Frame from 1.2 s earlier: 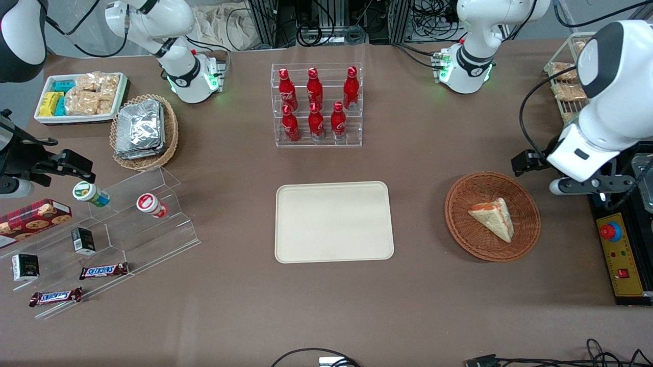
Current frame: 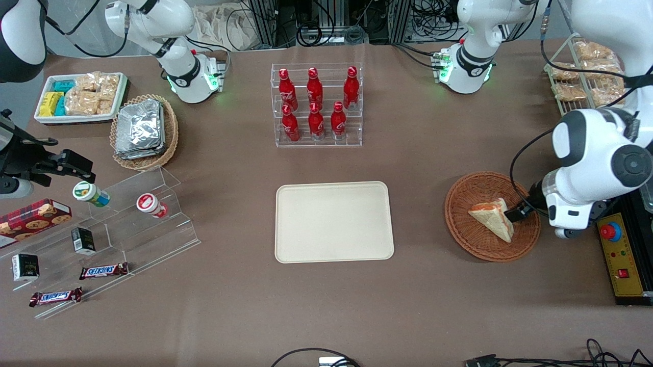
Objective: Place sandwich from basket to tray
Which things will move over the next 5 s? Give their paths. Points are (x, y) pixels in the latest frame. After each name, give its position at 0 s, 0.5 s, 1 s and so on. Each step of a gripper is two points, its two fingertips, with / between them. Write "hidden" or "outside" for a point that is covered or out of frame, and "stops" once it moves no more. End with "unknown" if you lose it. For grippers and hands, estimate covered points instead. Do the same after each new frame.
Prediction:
wrapped triangular sandwich: (494, 217) (494, 217) (500, 218) (508, 220) (513, 221) hidden hidden hidden hidden hidden hidden
right gripper: (509, 212)/(512, 219) (498, 217)/(501, 225) (500, 217)/(504, 226) (508, 217)/(511, 226) (485, 217)/(490, 225) (420, 220)/(430, 225) (359, 223)/(375, 225) (361, 225)/(377, 226) (366, 226)/(381, 226) (415, 210)/(435, 210) (464, 195)/(488, 195)

